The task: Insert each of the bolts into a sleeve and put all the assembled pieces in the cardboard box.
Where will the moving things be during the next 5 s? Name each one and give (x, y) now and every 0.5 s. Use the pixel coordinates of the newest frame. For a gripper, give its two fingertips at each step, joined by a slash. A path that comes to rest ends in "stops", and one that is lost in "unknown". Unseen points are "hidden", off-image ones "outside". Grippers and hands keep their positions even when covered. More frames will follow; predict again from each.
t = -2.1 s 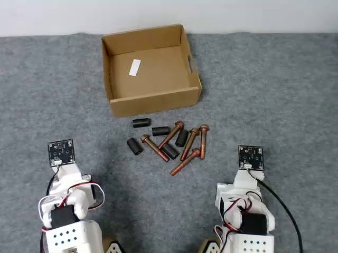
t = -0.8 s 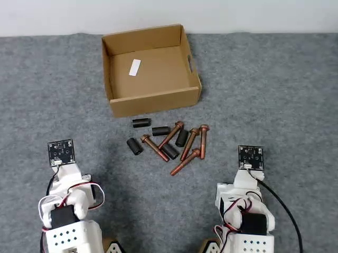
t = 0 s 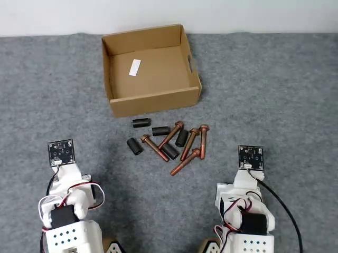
left gripper: (82, 186)/(86, 184) (82, 186)/(86, 184) (82, 186)/(86, 184) (82, 186)/(86, 184) (82, 186)/(86, 184) (82, 186)/(86, 184) (82, 186)/(86, 184) (82, 186)/(86, 184) (80, 182)/(85, 181) (77, 172)/(82, 172) (73, 162)/(78, 163)
right gripper: (231, 194)/(236, 195) (231, 194)/(236, 195) (232, 189)/(237, 190) (224, 161)/(230, 161) (191, 150)/(198, 145) (171, 151)/(182, 143) (166, 154)/(178, 145) (166, 155)/(176, 147) (179, 153)/(187, 146) (208, 146)/(217, 141) (237, 139)/(247, 135)

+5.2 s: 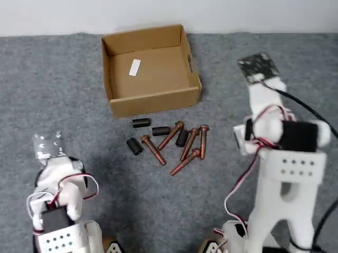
black sleeve: hidden hidden hidden hidden hidden hidden hidden hidden hidden (215, 160) (173, 163)
copper bolt: (171, 135) (171, 135) (171, 135) (171, 135) (171, 135) (172, 135) (175, 134) (176, 132) (158, 127) (139, 125) (136, 133)
left gripper: (71, 158)/(77, 160) (111, 137)/(119, 140) (146, 121)/(156, 127) (163, 121)/(175, 129) (166, 127)/(178, 135) (169, 128)/(179, 134) (172, 127)/(181, 131) (174, 123)/(181, 125) (154, 118)/(163, 120) (132, 117)/(143, 117) (125, 123)/(137, 123)
right gripper: (249, 136)/(259, 133) (252, 156)/(262, 154) (253, 169)/(264, 167) (252, 170)/(263, 168) (252, 170)/(263, 168) (253, 170)/(263, 168) (253, 169)/(263, 169) (253, 169)/(264, 170) (236, 166)/(248, 166) (208, 163)/(221, 162) (167, 168)/(179, 162)

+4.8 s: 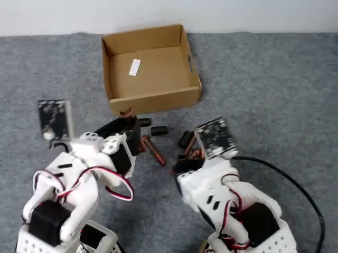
black sleeve: (182, 163) (160, 164) (157, 167) (157, 168) hidden (159, 167) (167, 164) hidden hidden hidden hidden
copper bolt: (134, 131) (139, 138) (141, 141) (147, 148) (155, 160) (158, 164) (168, 151) (174, 97) (159, 71) hidden hidden
left gripper: (124, 118)/(135, 119) (127, 131)/(140, 130) (129, 134)/(142, 134) (136, 141)/(149, 142) (147, 153)/(161, 158) (141, 147)/(164, 158) (122, 143)/(136, 150) (86, 156)/(94, 158) (82, 161)/(88, 163) stops
right gripper: (176, 167)/(188, 161) (154, 169)/(165, 162) (151, 172)/(163, 165) (151, 173)/(163, 166) (151, 173)/(163, 165) (153, 172)/(165, 164) (162, 157)/(174, 149) (169, 103)/(180, 98) (157, 81)/(168, 77) (158, 84)/(171, 78) (162, 97)/(178, 90)

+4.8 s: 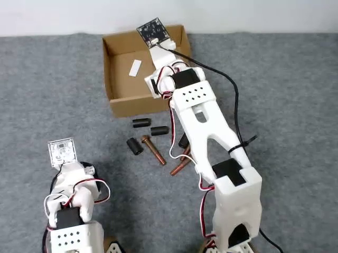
black sleeve: (185, 140) (185, 140) (185, 140) (185, 139) (183, 139) (181, 138) (176, 113) (212, 125) (233, 132) hidden hidden
left gripper: (82, 162)/(88, 164) (82, 162)/(88, 164) (82, 162)/(88, 164) (82, 162)/(88, 164) (82, 162)/(88, 164) (82, 162)/(88, 164) (77, 153)/(84, 155) (103, 143)/(109, 144) (127, 137)/(134, 139) (148, 139)/(156, 143) (169, 141)/(178, 148)
right gripper: (161, 88)/(176, 81) (164, 109)/(180, 103) (167, 131)/(184, 125) (170, 143)/(187, 138) (173, 141)/(187, 138) (176, 139)/(186, 139) (170, 113)/(181, 112) (207, 123)/(217, 125) (232, 134)/(243, 137) (241, 146)/(251, 150) (250, 158)/(259, 164)

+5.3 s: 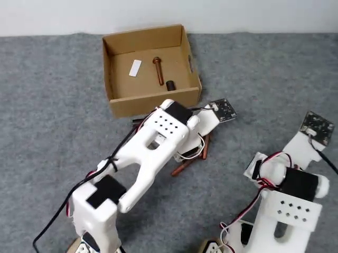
copper bolt: (206, 142) (214, 145) (222, 148) (229, 151) stops
copper bolt: (187, 163) hidden hidden hidden hidden (193, 161) (193, 161) (192, 161) (192, 160) (194, 158) (196, 156)
left gripper: (182, 142)/(191, 151) (185, 144)/(196, 154) (188, 145)/(200, 157) (191, 146)/(204, 159) (192, 146)/(206, 157) (194, 145)/(208, 154) (191, 146)/(204, 158) (188, 147)/(200, 163) (187, 147)/(199, 161) (189, 144)/(200, 155) (191, 143)/(201, 153)

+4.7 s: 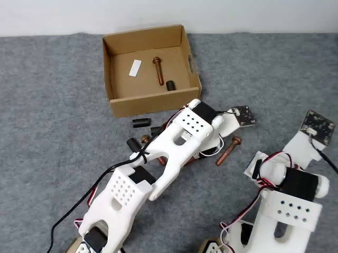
black sleeve: hidden hidden hidden hidden hidden hidden (232, 161) (210, 160) (183, 163) (162, 164) (157, 160)
copper bolt: hidden hidden hidden hidden hidden hidden (144, 150) (135, 137) (130, 130) (134, 134) (142, 139)
left gripper: (191, 143)/(200, 152) (192, 142)/(202, 153) (192, 140)/(203, 151) (191, 143)/(200, 151) (192, 144)/(198, 150) (176, 122)/(183, 127) (144, 139)/(153, 143) (129, 129)/(139, 132) (118, 125)/(131, 126) (121, 130)/(134, 130) (130, 135)/(143, 135)
right gripper: (255, 165)/(264, 171) (255, 165)/(264, 171) (255, 165)/(264, 171) (255, 165)/(264, 171) (255, 165)/(264, 171) (241, 165)/(251, 169) (224, 163)/(238, 164) (202, 164)/(216, 162) (177, 167)/(190, 161) (156, 168)/(168, 160) (151, 164)/(163, 155)

